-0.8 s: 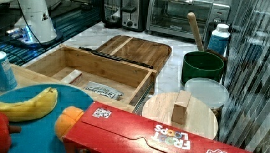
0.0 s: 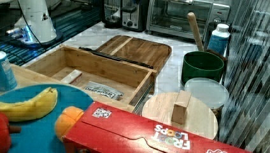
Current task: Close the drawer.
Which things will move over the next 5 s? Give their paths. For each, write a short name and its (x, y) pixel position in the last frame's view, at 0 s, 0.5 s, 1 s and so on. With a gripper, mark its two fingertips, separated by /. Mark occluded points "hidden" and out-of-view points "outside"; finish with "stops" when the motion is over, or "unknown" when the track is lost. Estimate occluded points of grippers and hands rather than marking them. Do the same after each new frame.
wooden drawer with black handle: (94, 79) (94, 79) (94, 79) (94, 79) (94, 79) (93, 80) (90, 82) (86, 85) (81, 90) (73, 98) (64, 105)
robot gripper: outside outside (129, 11)/(131, 11) (133, 18)/(135, 19) (133, 32)/(134, 32) (130, 45)/(132, 46) (121, 53)/(123, 54) (111, 61)/(114, 61) (104, 68)/(107, 69) (100, 76)/(103, 77) (95, 83)/(98, 84)

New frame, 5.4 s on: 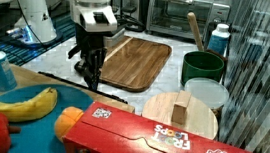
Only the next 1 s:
robot gripper: (92, 90)/(95, 90) (95, 91)/(98, 92) (98, 93)/(101, 93)

